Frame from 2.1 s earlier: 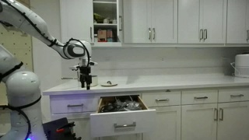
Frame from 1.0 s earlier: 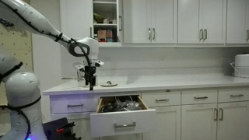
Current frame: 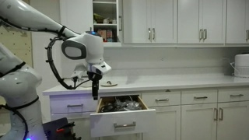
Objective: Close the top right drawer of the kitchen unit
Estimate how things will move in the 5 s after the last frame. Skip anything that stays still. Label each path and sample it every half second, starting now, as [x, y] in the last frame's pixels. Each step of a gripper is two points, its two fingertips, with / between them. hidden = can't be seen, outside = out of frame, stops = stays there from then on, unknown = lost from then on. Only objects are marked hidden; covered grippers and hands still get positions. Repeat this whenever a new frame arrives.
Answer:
gripper: [96, 99]/[97, 89] [96, 112]/[98, 99] [95, 115]/[99, 102] [95, 117]/[99, 103] [97, 123]/[99, 106] [101, 122]/[100, 106] [108, 120]/[106, 105] [118, 126]/[115, 112] [123, 136]/[120, 122] [123, 132]/[121, 125] [121, 125]/[121, 125]

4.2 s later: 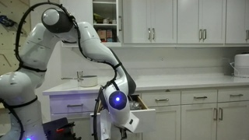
white drawer with metal handle: [123, 115] [122, 115] [122, 114] [122, 114] [122, 110] [121, 108] [121, 107] [121, 106] [121, 104] stops
gripper: [124, 136]/[121, 123] [122, 129]/[121, 126] [120, 123]/[120, 123] [119, 117]/[119, 117] [119, 111]/[118, 111] [116, 109]/[116, 109] [114, 108]/[114, 108] [113, 107]/[113, 107] [112, 105]/[112, 105] [112, 104]/[112, 104] [112, 103]/[112, 103]

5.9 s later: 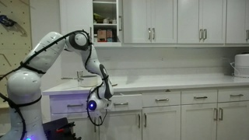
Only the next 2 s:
gripper: [110, 102]/[110, 102] [105, 98]/[105, 98] [105, 98]/[105, 98] [109, 100]/[107, 98] [126, 119]/[122, 112]

